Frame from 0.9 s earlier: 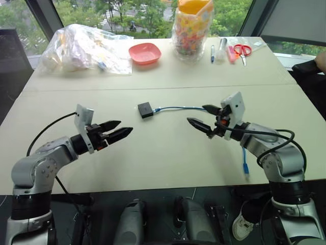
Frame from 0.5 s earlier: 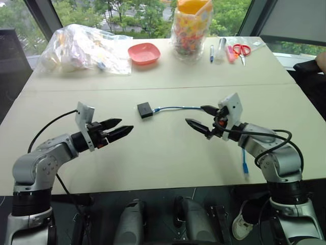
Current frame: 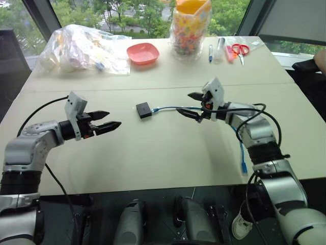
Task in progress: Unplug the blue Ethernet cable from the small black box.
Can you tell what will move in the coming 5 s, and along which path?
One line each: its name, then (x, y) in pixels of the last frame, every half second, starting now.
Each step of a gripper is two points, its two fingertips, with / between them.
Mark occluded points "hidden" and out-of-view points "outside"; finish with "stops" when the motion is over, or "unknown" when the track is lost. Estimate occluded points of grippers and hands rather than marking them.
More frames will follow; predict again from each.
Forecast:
small black box: (145, 110) (145, 110) (148, 101) (147, 85) (144, 81) (140, 82) (138, 70) (143, 69) (145, 73) stops
blue Ethernet cable: (214, 120) (214, 120) (211, 121) (211, 115) (210, 112) (206, 113) (214, 100) (219, 98) (220, 101) (220, 101) (225, 99)
left gripper: (110, 113)/(122, 122) (106, 114)/(118, 124) (99, 108)/(113, 115) (119, 86)/(128, 90) (136, 75)/(141, 78) (138, 75)/(141, 78) (136, 60)/(139, 61) (141, 58)/(144, 60) (143, 62)/(146, 64) stops
right gripper: (176, 109)/(187, 95) (152, 117)/(162, 102) (157, 109)/(161, 103) (159, 92)/(160, 89) (157, 86)/(158, 83) (164, 96)/(169, 77) (157, 88)/(166, 83) (159, 76)/(164, 77) (158, 74)/(161, 75) stops

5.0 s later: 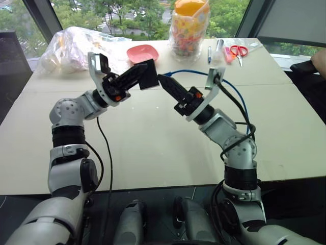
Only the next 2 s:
small black box: (146, 75) (129, 71) (145, 82) (157, 89) (167, 97)
blue Ethernet cable: (225, 99) (249, 100) (262, 101) (250, 111) (247, 113)
left gripper: (144, 63)/(148, 65) (126, 62)/(129, 64) (143, 76)/(146, 79) (156, 84)/(158, 87) (170, 93)/(171, 97)
right gripper: (158, 75)/(160, 75) (193, 59)/(196, 59) (213, 67)/(215, 66) (197, 90)/(199, 89) (187, 101)/(203, 96)

